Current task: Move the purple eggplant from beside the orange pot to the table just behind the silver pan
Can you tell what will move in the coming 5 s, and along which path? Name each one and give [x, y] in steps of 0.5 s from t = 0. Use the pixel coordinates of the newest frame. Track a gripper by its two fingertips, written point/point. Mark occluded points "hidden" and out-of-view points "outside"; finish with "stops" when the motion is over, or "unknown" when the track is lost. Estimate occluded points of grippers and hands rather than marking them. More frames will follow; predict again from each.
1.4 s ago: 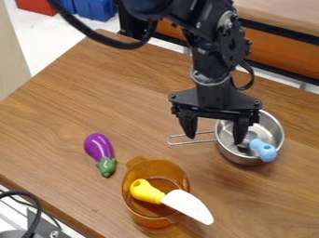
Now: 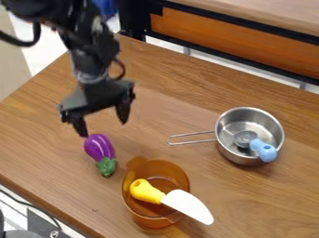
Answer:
purple toy eggplant: [101, 153] [101, 153] [101, 153] [101, 152] [102, 152] [129, 110] [152, 77] [190, 81] [213, 89] [224, 95] [225, 96]
black robot gripper: [85, 137]/[124, 123] [83, 149]/[120, 133] [82, 158]/[116, 141] [83, 157]/[111, 141] [85, 156]/[110, 140] [112, 115]/[133, 101] [136, 85]/[151, 71] [174, 90]/[180, 76] [199, 98]/[205, 84] [210, 103]/[216, 89] [212, 107]/[221, 86]

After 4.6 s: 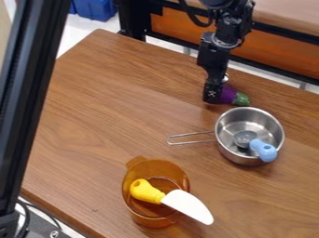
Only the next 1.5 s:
black robot gripper: [212, 103]/[218, 90] [210, 104]/[220, 84] [197, 89]/[215, 70] [197, 83]/[227, 69]

